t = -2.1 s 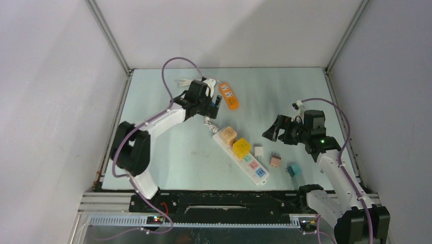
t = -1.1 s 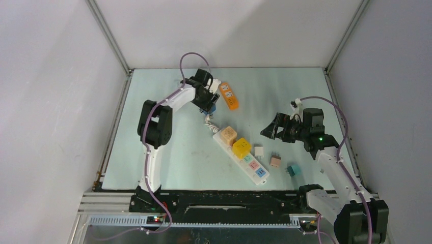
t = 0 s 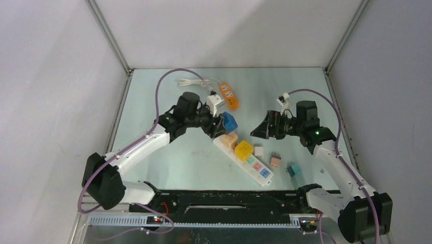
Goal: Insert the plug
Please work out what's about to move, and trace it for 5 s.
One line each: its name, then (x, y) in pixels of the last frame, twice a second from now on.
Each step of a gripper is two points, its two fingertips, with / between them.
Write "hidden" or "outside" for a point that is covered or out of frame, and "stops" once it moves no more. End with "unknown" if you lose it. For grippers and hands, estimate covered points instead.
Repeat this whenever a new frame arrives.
blue cube adapter: (228, 123) (235, 137) (238, 145) (238, 144) (238, 141) (245, 140) (258, 140) (283, 142) (296, 144) (296, 142) (291, 138)
white power strip: (244, 159) (244, 159) (244, 159) (244, 159) (244, 159) (244, 159) (244, 159) (243, 159) (243, 160) (238, 156) (229, 147)
yellow cube adapter: (244, 150) (244, 150) (244, 150) (244, 150) (244, 150) (244, 150) (244, 150) (244, 150) (243, 150) (238, 146) (227, 137)
peach cube adapter: (229, 140) hidden hidden hidden hidden hidden (229, 140) hidden (228, 139) (222, 136) (210, 129)
robot's left gripper: (221, 122)/(227, 131) (231, 133)/(237, 144) (230, 141)/(235, 154) (230, 137)/(235, 150) (230, 133)/(236, 147) (228, 127)/(238, 147) (230, 132)/(241, 148) (266, 168)/(268, 177) (277, 186)/(278, 189) (277, 173)/(277, 173) (266, 154)/(266, 154)
robot's right gripper: (251, 133)/(262, 133) (243, 137)/(251, 138) (238, 138)/(244, 141) (237, 138)/(244, 141) (232, 137)/(237, 140) (233, 136)/(237, 138) (253, 139)/(262, 140) (281, 136)/(291, 141) (294, 139)/(303, 147) (293, 137)/(303, 145) (286, 135)/(296, 141)

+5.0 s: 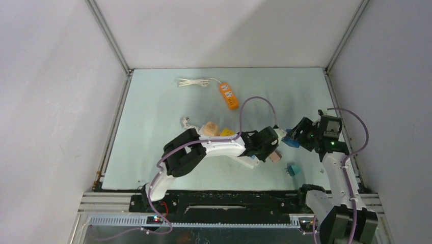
blue cube adapter: (292, 138) (278, 143) (261, 152) (246, 159) (248, 150) (250, 141) (251, 133) (251, 125) (249, 127) (247, 129) (245, 129)
peach cube adapter: (211, 129) (207, 129) (207, 130) (207, 130) (205, 135) (205, 138) stops
robot's left gripper: (266, 155)/(266, 155) (265, 138)/(267, 140) (215, 116)/(218, 117) (207, 116)/(207, 116) (204, 127)/(204, 127) (198, 135)/(200, 135) (168, 109)/(186, 109) (163, 121)/(182, 121) (162, 135)/(181, 136) (157, 135)/(176, 135) (157, 136)/(176, 136)
robot's right gripper: (287, 134)/(296, 141) (275, 140)/(285, 144) (254, 149)/(264, 150) (240, 162)/(250, 161) (241, 149)/(251, 149) (250, 144)/(261, 143) (252, 140)/(263, 138) (245, 125)/(257, 123) (239, 124)/(250, 122) (240, 130)/(251, 127) (239, 128)/(250, 126)

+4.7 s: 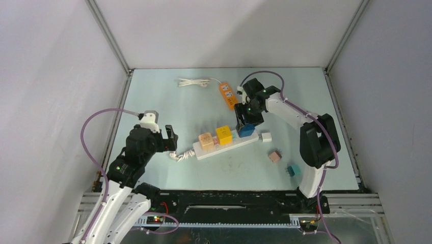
robot's right gripper: (240, 129)/(250, 127) (238, 129)/(249, 126) (238, 129)/(249, 126) (237, 129)/(248, 127) (238, 132)/(249, 129) (237, 132)/(248, 129) (237, 133)/(248, 130) (237, 135)/(248, 131) (237, 133)/(248, 129) (237, 129)/(251, 123) (242, 117)/(259, 112)

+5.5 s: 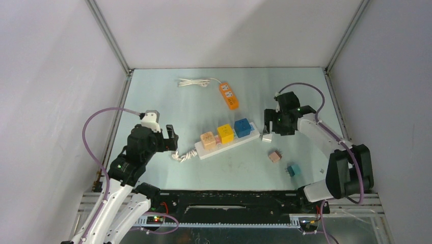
small white plug: (267, 137) (267, 137) (268, 136) (268, 136) hidden hidden hidden hidden (215, 148) (214, 156) (214, 156)
robot's left gripper: (157, 136)/(177, 136) (158, 136)/(178, 137) (158, 136)/(178, 137) (158, 136)/(178, 137) (180, 137)/(196, 137) (209, 143)/(218, 142) (226, 156)/(230, 155) (228, 155)/(230, 155) (213, 147)/(215, 149) (214, 155)/(215, 159) (215, 157)/(216, 160)
robot's right gripper: (264, 133)/(280, 134) (261, 136)/(273, 137) (264, 135)/(271, 135) (266, 130)/(274, 130) (246, 140)/(252, 136) (227, 159)/(231, 152) (225, 159)/(228, 151) (224, 157)/(232, 144) (228, 149)/(235, 133) (219, 155)/(221, 145) (215, 161)/(214, 154)

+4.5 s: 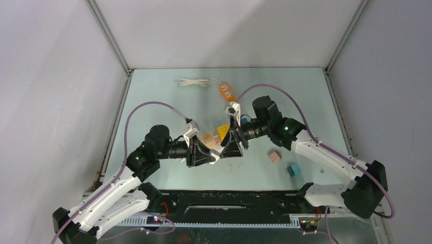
small white plug: (214, 156) (214, 156) (220, 152) (227, 148) (232, 142) (230, 136) (229, 134) (228, 137) (220, 156) (217, 163) (215, 163)
robot's left gripper: (214, 155)/(215, 158) (215, 157)/(216, 160) (214, 154)/(216, 163) (209, 146)/(214, 162) (219, 136)/(224, 150) (230, 136)/(230, 146) (232, 136)/(232, 139) (228, 140)/(229, 143) (216, 162)/(216, 166) (216, 164)/(216, 167) (212, 157)/(215, 172)
robot's right gripper: (220, 155)/(221, 145) (215, 161)/(214, 154) (215, 162)/(215, 157) (222, 152)/(222, 150) (232, 136)/(233, 134) (231, 128)/(232, 126) (230, 129)/(231, 126) (230, 141)/(237, 127) (224, 158)/(226, 146) (217, 163)/(217, 155) (215, 162)/(215, 159)

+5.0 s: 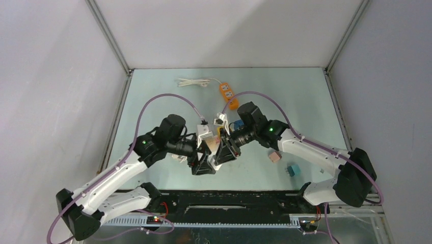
small white plug: (215, 162) (225, 148) (232, 133) (230, 129) (225, 128) (224, 128) (224, 128) (224, 128) (223, 127) (220, 127) (217, 126)
robot's left gripper: (212, 155)/(215, 171) (191, 137)/(204, 153) (179, 135)/(197, 146) (177, 139)/(194, 148) (176, 142)/(193, 150) stops
robot's right gripper: (215, 162)/(215, 159) (225, 143)/(227, 139) (231, 130)/(233, 126) (232, 131)/(232, 126) (227, 130)/(226, 126) (226, 130)/(225, 126) (226, 129)/(225, 125) (225, 129)/(223, 125) (224, 130)/(223, 126) (222, 129)/(221, 126) (218, 131)/(217, 127)

